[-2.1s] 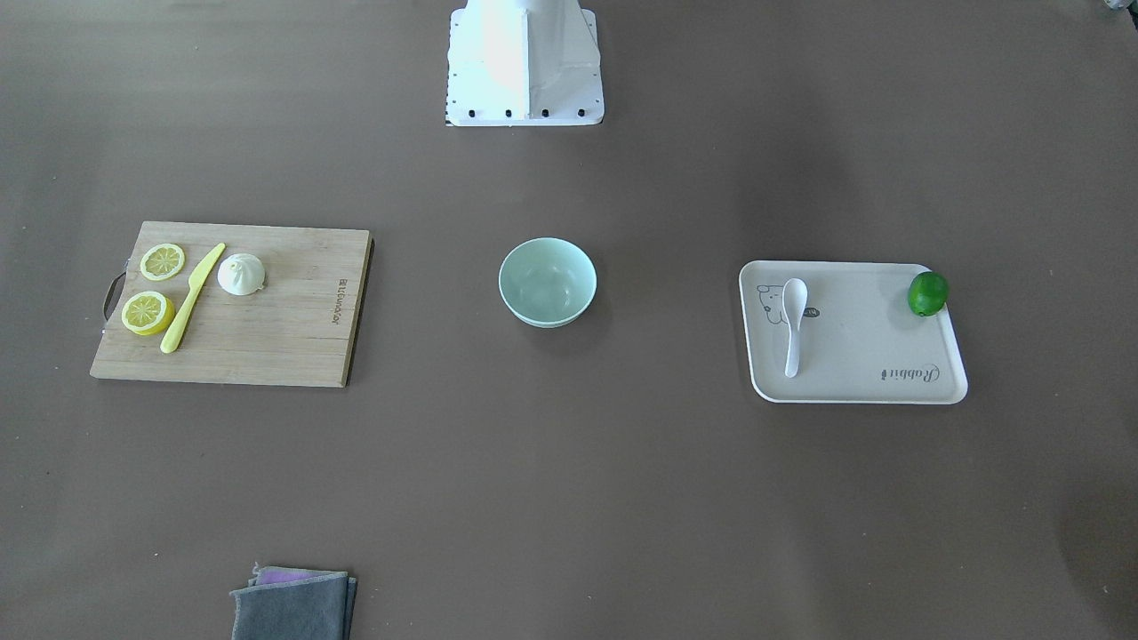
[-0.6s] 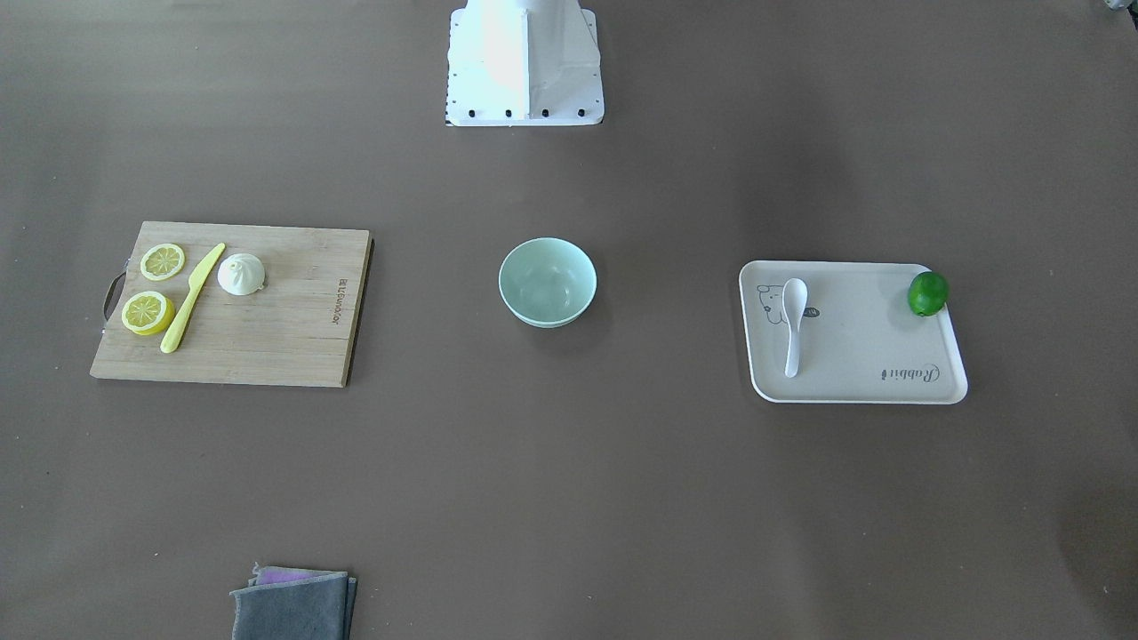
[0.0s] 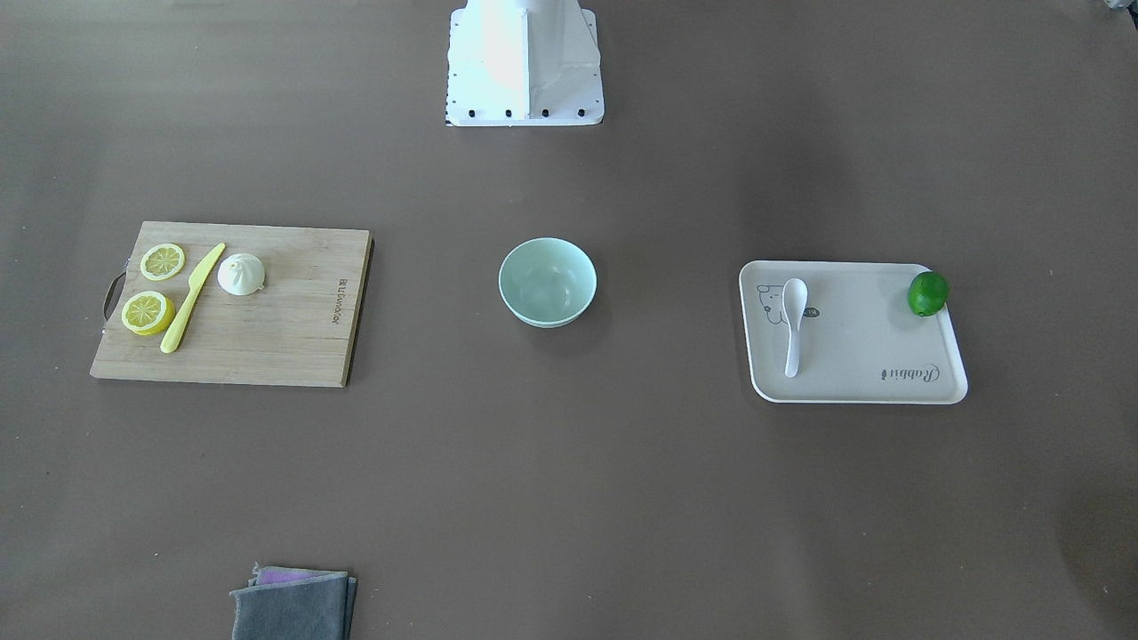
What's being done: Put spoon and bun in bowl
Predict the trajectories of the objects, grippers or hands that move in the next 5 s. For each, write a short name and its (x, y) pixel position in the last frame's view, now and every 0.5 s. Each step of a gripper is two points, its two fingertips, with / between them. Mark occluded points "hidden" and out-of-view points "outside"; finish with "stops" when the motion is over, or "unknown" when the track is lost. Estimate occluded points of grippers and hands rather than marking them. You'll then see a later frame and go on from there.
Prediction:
robot's left gripper: outside outside outside outside outside (1098, 283)/(1022, 263) (977, 314)/(908, 291) (913, 350)/(846, 327) (853, 350)/(791, 329) (830, 352)/(771, 333) (821, 352)/(772, 336)
robot's right gripper: outside outside outside outside outside outside outside outside (24, 253)/outside (57, 256)/outside (66, 257)/outside

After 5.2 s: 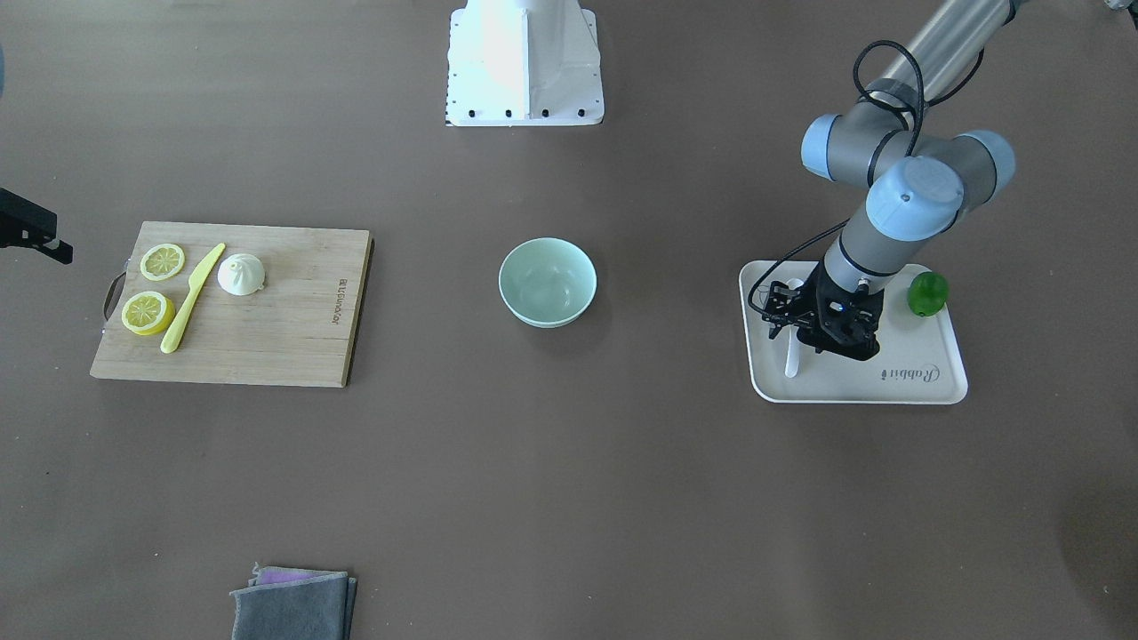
white spoon: (793, 324) (793, 325) (783, 331) (759, 331) (690, 309) (622, 287) (569, 270) (567, 269) (570, 272) (572, 275) (572, 282)
robot's left gripper: (816, 350)/(772, 337) (798, 346)/(785, 342) (798, 352)/(787, 350) (751, 355)/(739, 352) (636, 309)/(625, 307) (583, 291)/(571, 289) (566, 284)/(554, 282) (566, 285)/(554, 283) (570, 288)/(558, 285) stops
robot's right gripper: (67, 257)/outside (70, 255)/outside (82, 252)/(10, 274) (126, 239)/(54, 257) (166, 240)/(94, 254) (217, 247)/(147, 257) (255, 264)/(188, 276) (267, 286)/(203, 299) (271, 280)/(208, 290) (261, 262)/(201, 272) (261, 257)/(240, 261)

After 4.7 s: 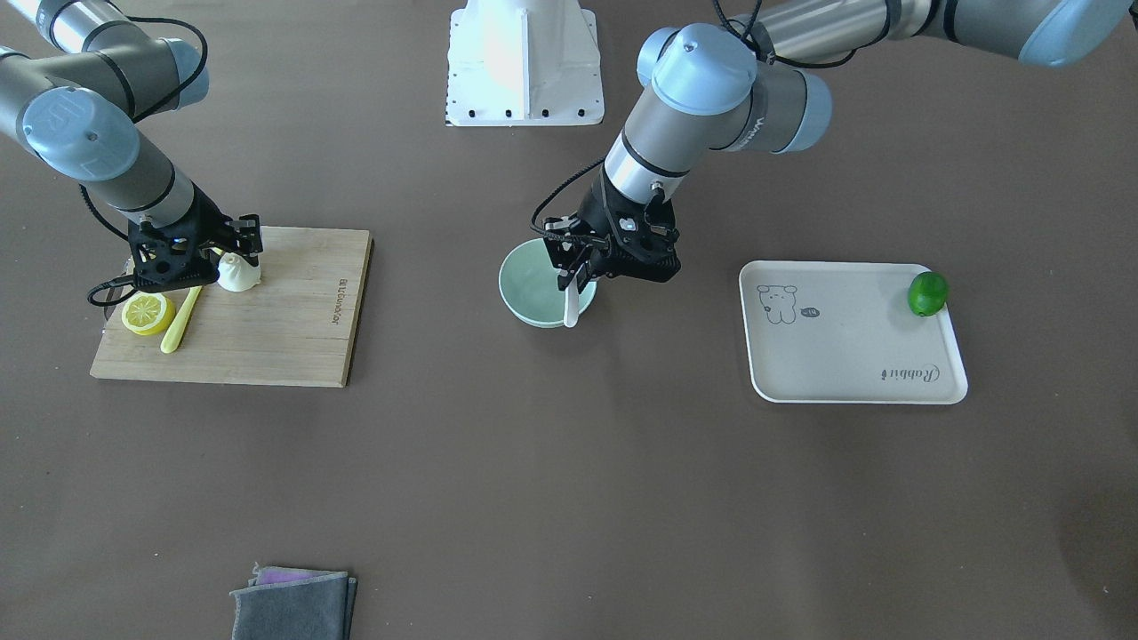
white spoon: (573, 276) (572, 286) (571, 297) (564, 301) (555, 303) (546, 305) stops
white bun: (238, 272) (256, 269) (274, 266) (304, 260) (337, 254) (371, 248) (427, 257) (489, 270) (551, 283) (559, 283) (565, 283)
robot's left gripper: (572, 291)/(561, 289) (574, 292)/(562, 290) (573, 307)/(562, 305) (560, 318)/(549, 315) (558, 304)/(532, 297) (600, 301)/(538, 285) (754, 336)/(685, 311) (894, 356)/(820, 327) (912, 357)/(837, 327) (933, 356)/(856, 327) (1039, 335)/(960, 309)
robot's right gripper: (258, 259)/(217, 266) (264, 254)/(246, 257) (281, 252)/(267, 255) (290, 251)/(281, 253) (308, 250)/(299, 252) (363, 240)/(354, 242) (461, 234)/(452, 236) (528, 241)/(520, 242) (557, 233)/(522, 238) (562, 211)/(496, 220) (398, 193)/(325, 210)

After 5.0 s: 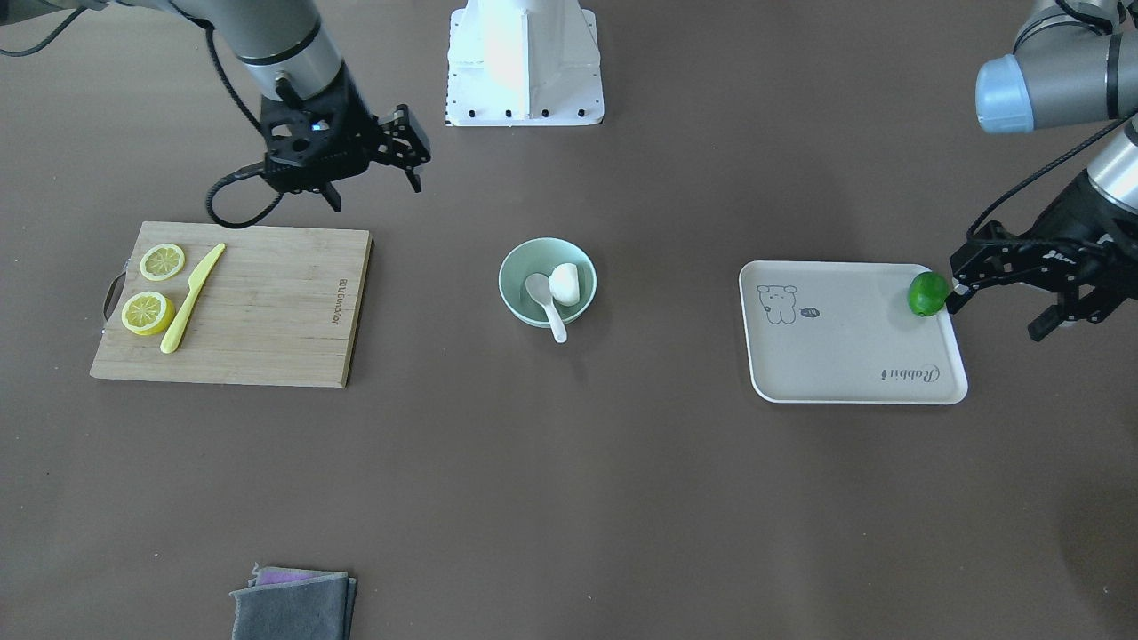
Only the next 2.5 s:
robot's left gripper: (1028, 336)/(949, 311) outside/(1062, 300) outside outside stops
robot's right gripper: (417, 190)/(344, 207) (218, 242)/(136, 246) (23, 242)/outside outside outside outside

